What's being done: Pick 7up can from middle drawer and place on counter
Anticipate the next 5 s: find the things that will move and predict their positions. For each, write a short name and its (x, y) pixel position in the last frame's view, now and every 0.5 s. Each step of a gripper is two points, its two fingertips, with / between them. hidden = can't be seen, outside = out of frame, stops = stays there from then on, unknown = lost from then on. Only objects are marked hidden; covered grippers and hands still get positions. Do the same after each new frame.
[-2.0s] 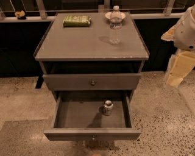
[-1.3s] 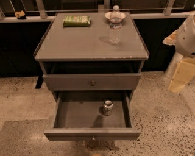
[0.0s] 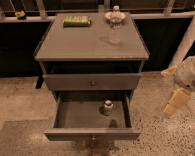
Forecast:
robot gripper with yellow fingers: (165, 116)/(161, 73) (162, 130)/(161, 83) (148, 139)/(154, 95) (137, 141)/(150, 101) (135, 136)/(152, 98) (125, 128)/(139, 95) (116, 124)/(130, 94) (113, 123)/(127, 96) (111, 123)/(125, 97) (111, 117)/(124, 94) (109, 113)/(122, 92)

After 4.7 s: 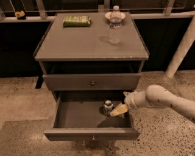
robot gripper with yellow fingers: (111, 115)/(124, 93) (108, 112)/(121, 92) (106, 111)/(119, 92) (106, 113)/(119, 94) (103, 114)/(115, 96) (100, 115)/(112, 98) (100, 113)/(109, 100) (101, 110)/(106, 102) stops

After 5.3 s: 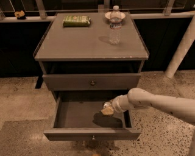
silver 7up can: (108, 109) (110, 110) (111, 109) (114, 104) (117, 93) (119, 82) (119, 80) (122, 67) (124, 53) (127, 46) (124, 46)
robot gripper with yellow fingers: (101, 112)/(107, 103) (102, 113)/(108, 103) (104, 112)/(110, 101) (105, 108)/(112, 96) (108, 98)/(115, 84) (110, 88)/(117, 74) (110, 86)/(117, 72) (113, 73)/(120, 57) (116, 58)/(122, 42) (120, 51)/(126, 35) (118, 50)/(124, 34)

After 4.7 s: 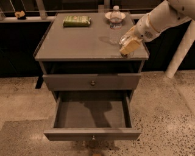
silver 7up can: (127, 46) (123, 45) (121, 45) (122, 46) (123, 46) (123, 46) (123, 46) (122, 43) (121, 39) (119, 36) (120, 40)
robot gripper with yellow fingers: (120, 51)/(126, 35) (117, 49)/(123, 34) (116, 49)/(121, 33) (116, 50)/(121, 34) (118, 50)/(123, 34) (118, 50)/(123, 34) (117, 49)/(122, 33) (116, 46)/(122, 31) (115, 42)/(120, 26) (113, 39)/(118, 24) (114, 42)/(120, 27)

